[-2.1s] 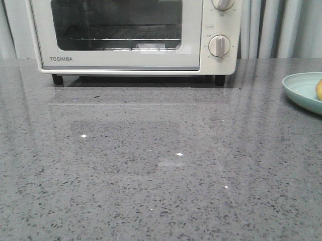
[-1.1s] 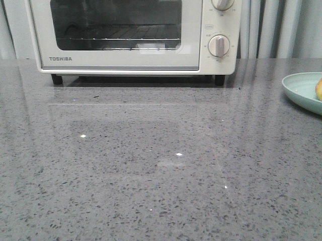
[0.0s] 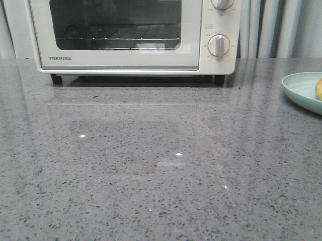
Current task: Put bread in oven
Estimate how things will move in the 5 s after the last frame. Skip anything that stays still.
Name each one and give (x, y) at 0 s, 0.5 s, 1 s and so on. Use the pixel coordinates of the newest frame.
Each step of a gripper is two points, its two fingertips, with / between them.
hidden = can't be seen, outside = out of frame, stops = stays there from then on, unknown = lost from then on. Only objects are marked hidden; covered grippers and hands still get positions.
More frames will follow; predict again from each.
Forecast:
oven door with glass window: (117, 32) (117, 32) (117, 32) (117, 32) (117, 32) (117, 32) (117, 33) (114, 42) (111, 65) (108, 88) (108, 88)

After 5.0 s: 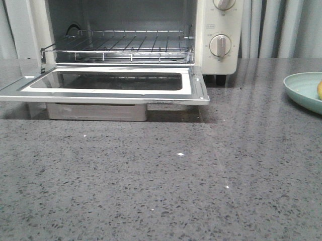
golden croissant bread: (320, 90) (320, 90) (320, 90) (320, 86) (316, 59) (309, 24) hidden hidden (136, 13) (144, 27) (140, 28)
black gripper: outside outside outside outside outside outside outside outside (134, 9)/(141, 6) (139, 28)/(149, 21) (129, 32)/(145, 24)

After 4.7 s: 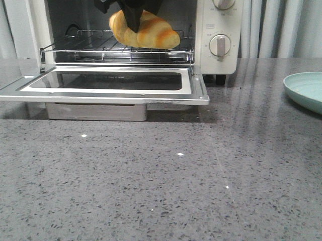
golden croissant bread: (143, 30) (137, 27) (136, 29) (136, 32) stops
black gripper: (136, 33)/(148, 25) (125, 32)/(143, 24) outside outside outside outside outside outside outside outside outside

